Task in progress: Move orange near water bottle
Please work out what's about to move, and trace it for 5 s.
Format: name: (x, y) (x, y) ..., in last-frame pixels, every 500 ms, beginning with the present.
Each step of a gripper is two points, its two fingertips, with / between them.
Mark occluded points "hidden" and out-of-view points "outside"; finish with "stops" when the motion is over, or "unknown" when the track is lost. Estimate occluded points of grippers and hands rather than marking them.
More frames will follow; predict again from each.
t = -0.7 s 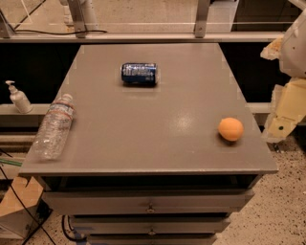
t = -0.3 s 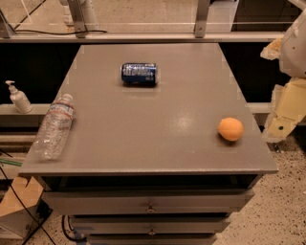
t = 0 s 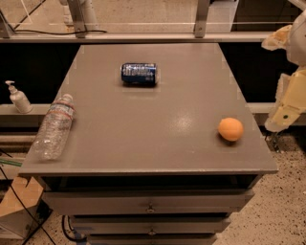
orange: (231, 129) (231, 129) (231, 129) (231, 129) (231, 129) (231, 129) (231, 129) (230, 127) (227, 120) (223, 117) (198, 114)
robot gripper: (263, 45)/(270, 128) (245, 53)/(254, 129) (238, 59)/(246, 130) (236, 67)/(242, 136) (233, 81)/(237, 146) (230, 94)/(232, 148) (227, 107)/(228, 151) (223, 115)/(223, 138) (219, 110)/(219, 131) (214, 106)/(215, 128) (190, 103)/(190, 125)

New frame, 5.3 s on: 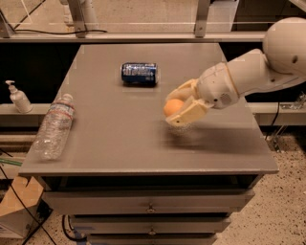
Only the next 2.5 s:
orange: (175, 110) (150, 111) (124, 113) (105, 114) (96, 112) (97, 114)
robot gripper: (167, 99)/(168, 121) (142, 101)/(143, 123) (117, 103)/(117, 124) (98, 104)/(97, 125) (89, 102)/(88, 122) (93, 93)/(89, 134)

